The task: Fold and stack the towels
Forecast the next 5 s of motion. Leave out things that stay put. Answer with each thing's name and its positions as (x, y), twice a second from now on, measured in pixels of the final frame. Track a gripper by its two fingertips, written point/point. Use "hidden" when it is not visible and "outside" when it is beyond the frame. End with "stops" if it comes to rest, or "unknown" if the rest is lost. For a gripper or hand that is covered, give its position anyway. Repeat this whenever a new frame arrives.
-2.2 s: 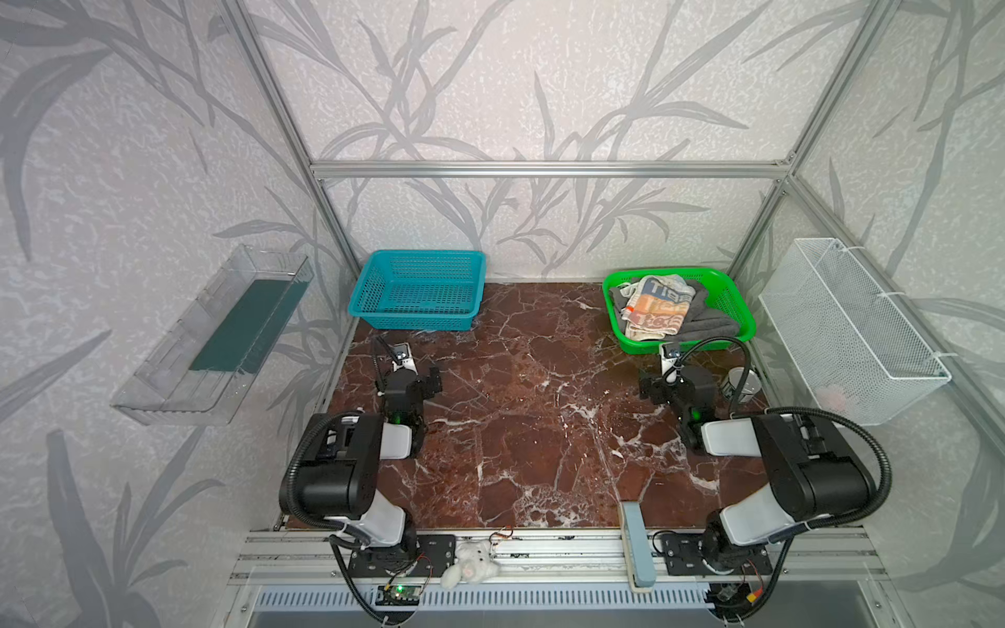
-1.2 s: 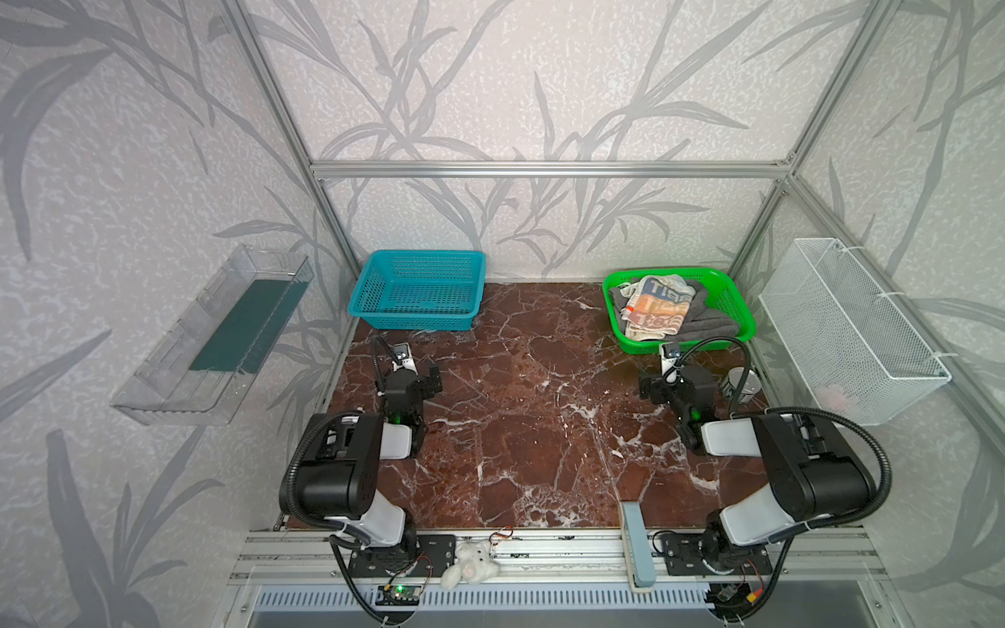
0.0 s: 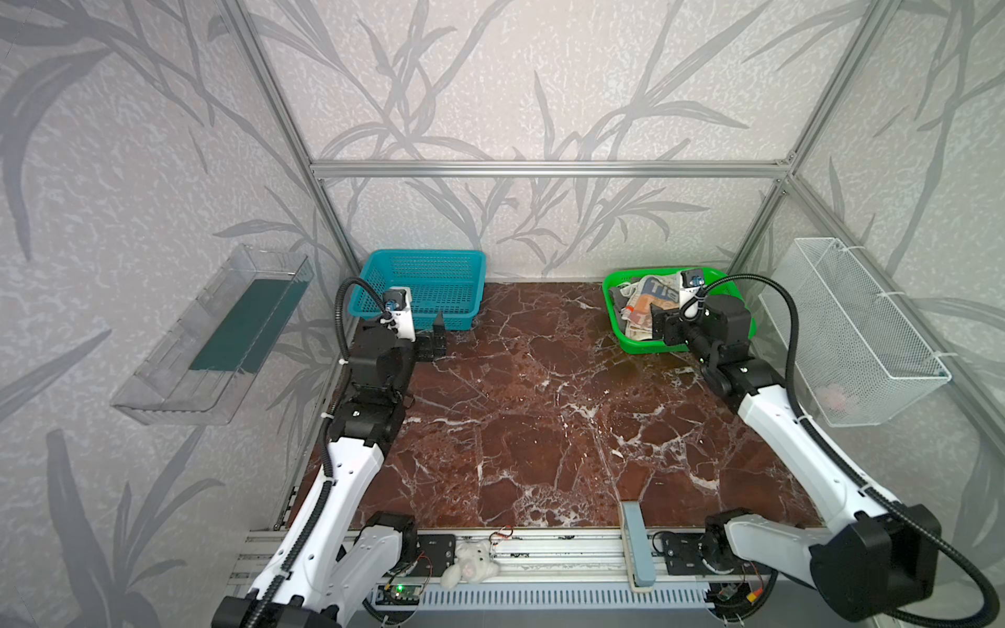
RABBIT print towel: (655, 308) (655, 308) (655, 308) (653, 308) (645, 306) (620, 306) (604, 311) (602, 319) (604, 318) (601, 307) (591, 289)
robot's left gripper: (394, 311)/(441, 314) (440, 321)/(481, 326) (448, 326)/(488, 331) (451, 328)/(491, 332) (460, 320)/(498, 324) (475, 280)/(513, 295) (529, 301)/(557, 332) (555, 327)/(575, 355) (558, 338)/(571, 356) (556, 337)/(556, 338) (523, 268)/(523, 269)
robot's right gripper: (651, 307)/(691, 300) (636, 311)/(653, 308) (623, 328)/(640, 321) (631, 316)/(632, 316) (632, 288)/(634, 287) (611, 257)/(612, 256) (598, 278)/(599, 277) (597, 284)/(598, 282) (606, 282)/(607, 281) (616, 282)/(617, 281) (625, 248)/(626, 247)

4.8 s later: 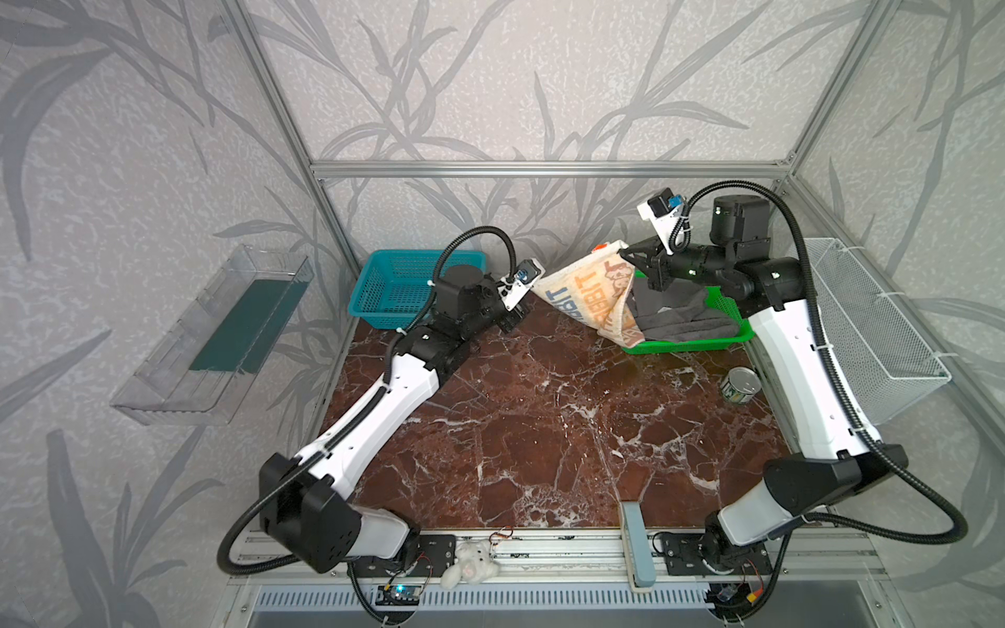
RABBIT print towel: (595, 292) (586, 285) (576, 277) (567, 270) (552, 343) (540, 404) (542, 397) (550, 360) (546, 368) (546, 412) (548, 396)
robot's left gripper: (532, 285)/(532, 286) (514, 281)/(514, 282) (505, 287)/(505, 287) (505, 233)/(505, 233) (498, 347)/(498, 348) (488, 415)/(488, 415) (483, 412)/(484, 413) (488, 328)/(489, 329) (476, 326)/(477, 327) (491, 314)/(492, 315) (494, 321)/(494, 321)
robot's right gripper: (622, 253)/(623, 252) (631, 261)/(632, 260) (603, 269)/(604, 268) (611, 215)/(612, 214) (607, 345)/(607, 344) (594, 419)/(594, 419) (580, 405)/(581, 405) (589, 335)/(590, 334) (622, 333)/(622, 331) (607, 310)/(608, 309) (587, 312)/(588, 312)

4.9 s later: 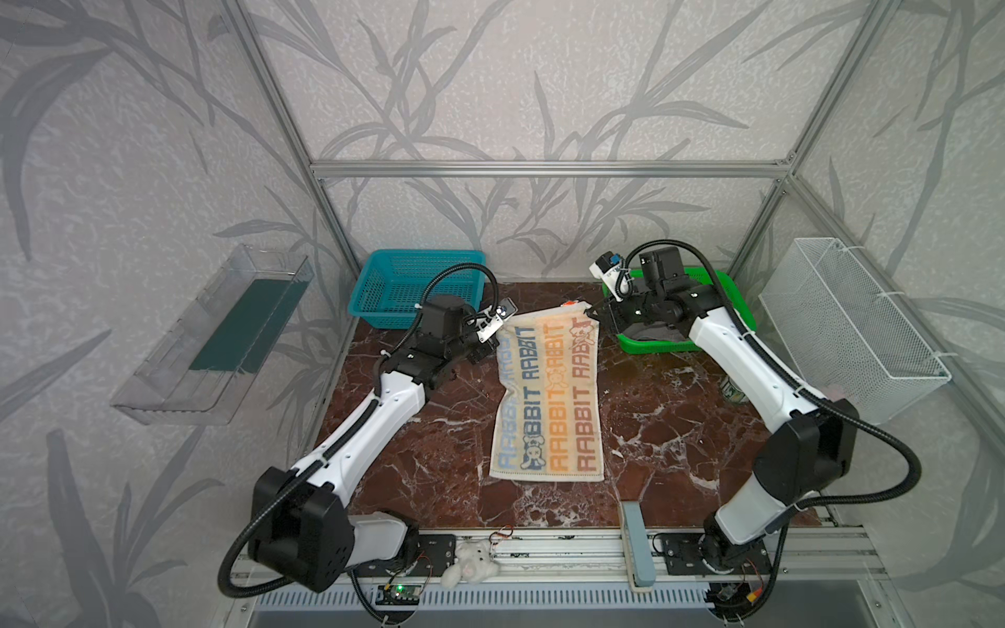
robot's left gripper: (492, 322)/(492, 322) (499, 338)/(499, 339) (496, 310)/(496, 311) (490, 343)/(490, 343) (492, 300)/(492, 300) (498, 327)/(499, 328) (496, 339)/(496, 340) (494, 375)/(494, 376) (496, 396)/(497, 398) (496, 407)/(499, 411) (491, 421)/(495, 428)
robot's right gripper: (589, 313)/(590, 312) (584, 340)/(585, 339) (587, 327)/(588, 326) (593, 324)/(594, 323) (594, 287)/(595, 286) (587, 323)/(588, 323) (585, 345)/(586, 344) (583, 380)/(584, 379) (589, 393)/(590, 392) (594, 419)/(595, 418) (591, 441)/(598, 429)

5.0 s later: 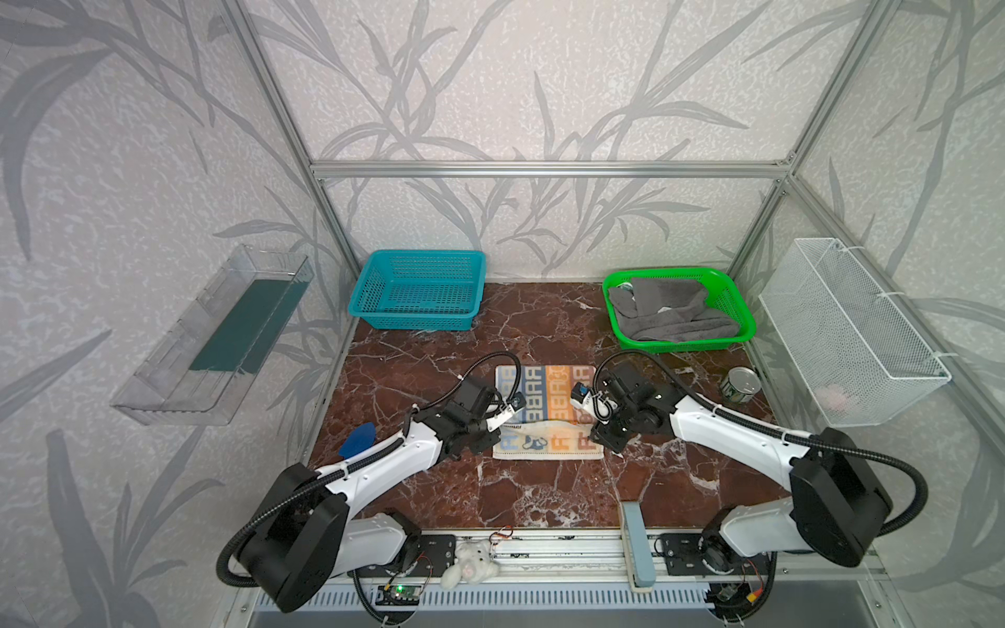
robot's left gripper: (491, 421)/(495, 428) (476, 404)/(486, 422) (490, 388)/(504, 402) (487, 373)/(507, 382) (486, 355)/(507, 357) (493, 376)/(511, 375) (490, 373)/(508, 371) (497, 367)/(511, 365) (499, 367)/(509, 366) (498, 369)/(508, 367) (507, 350)/(508, 350)
robot's right gripper: (591, 441)/(598, 429) (593, 438)/(601, 425) (585, 438)/(588, 434) (594, 453)/(595, 453) (593, 383)/(607, 380) (588, 372)/(601, 373) (584, 371)/(598, 372) (585, 368)/(596, 370) (586, 367)/(587, 367) (586, 368)/(587, 368) (587, 359)/(588, 359)

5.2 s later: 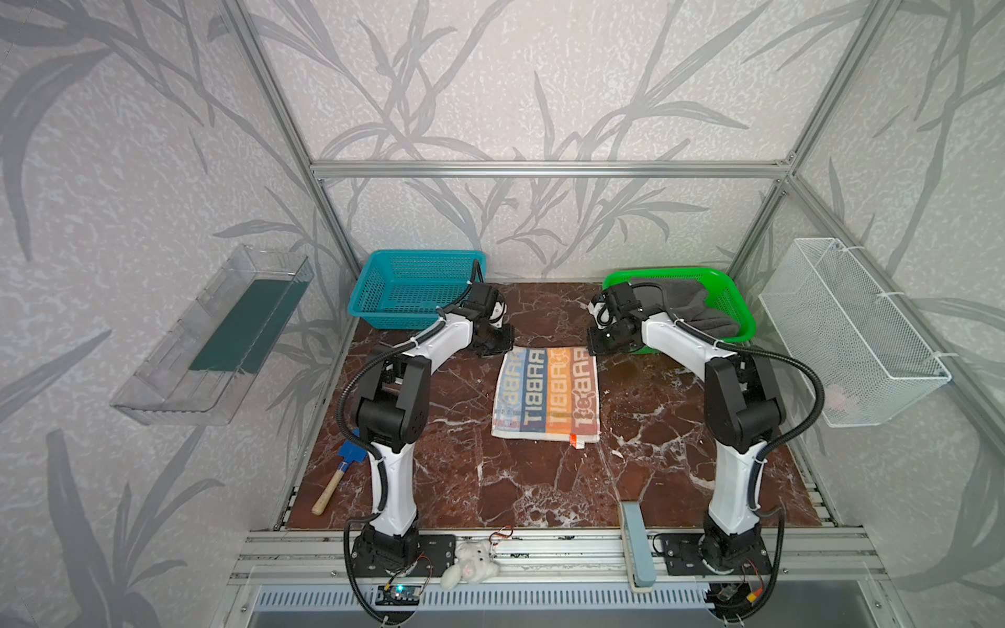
RABBIT print towel: (548, 394) (549, 401) (549, 408) (550, 414) stops
robot's left gripper: (510, 348)/(510, 347) (506, 358)/(506, 358) (503, 381)/(503, 381) (504, 392)/(505, 392) (504, 401)/(505, 401) (500, 406)/(509, 406) (482, 406)/(504, 406) (503, 390)/(513, 390) (505, 408)/(510, 407) (503, 411)/(509, 411) (489, 371)/(510, 369)
robot's right gripper: (588, 349)/(589, 349) (591, 371)/(592, 370) (592, 393)/(593, 392) (595, 414)/(596, 414) (596, 419)/(597, 419) (598, 436)/(601, 435) (598, 435)/(612, 429) (584, 424)/(590, 422) (590, 431)/(596, 429) (586, 416)/(593, 413) (574, 402)/(589, 385)

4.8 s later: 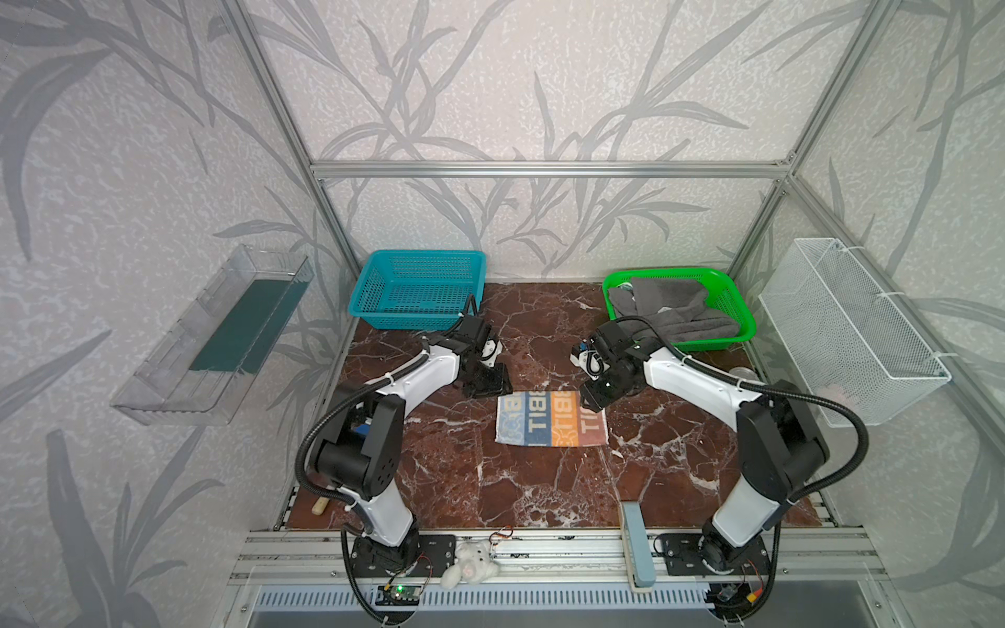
RABBIT print towel: (551, 419) (551, 419) (551, 419) (551, 418) (551, 418) (557, 417) (554, 414) (553, 413) (553, 413) (552, 409) (548, 397)
robot's left gripper: (499, 394)/(513, 392) (451, 347)/(489, 340) (421, 356)/(457, 341) (418, 362)/(454, 345) (421, 371)/(457, 354) (445, 386)/(475, 367) (479, 404)/(505, 384) (500, 412)/(523, 394) (512, 409)/(524, 398) (519, 402)/(519, 401) (519, 379)/(519, 378)
robot's right gripper: (582, 406)/(596, 397) (555, 423)/(567, 387) (535, 443)/(535, 407) (536, 444)/(535, 415) (534, 426)/(533, 420) (539, 422)/(540, 419) (536, 412)/(536, 408) (535, 408)/(535, 405) (535, 408)/(535, 404) (534, 409)/(535, 403) (537, 413)/(549, 374)

